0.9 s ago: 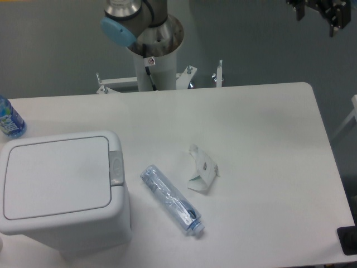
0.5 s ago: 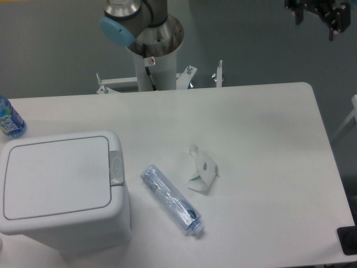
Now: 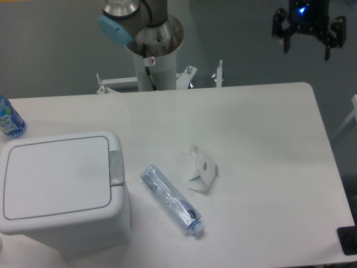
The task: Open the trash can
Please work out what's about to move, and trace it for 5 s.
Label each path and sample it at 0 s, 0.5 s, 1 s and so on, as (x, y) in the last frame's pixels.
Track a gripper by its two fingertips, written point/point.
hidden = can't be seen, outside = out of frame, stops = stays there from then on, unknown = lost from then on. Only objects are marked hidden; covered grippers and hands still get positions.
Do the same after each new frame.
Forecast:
white trash can lid: (57, 178) (57, 178) (57, 178) (57, 178) (57, 178) (57, 178) (57, 178) (57, 178) (57, 178) (12, 163) (8, 174)
gripper: (330, 56)/(291, 50) (302, 100)/(261, 103) (241, 126)/(202, 132) (186, 142)/(144, 145) (168, 161)/(125, 162) (169, 167)/(126, 168) (165, 169)/(123, 170) (163, 169)/(121, 170) (163, 170)/(122, 171) (164, 172)/(122, 173) (167, 172)/(122, 172)

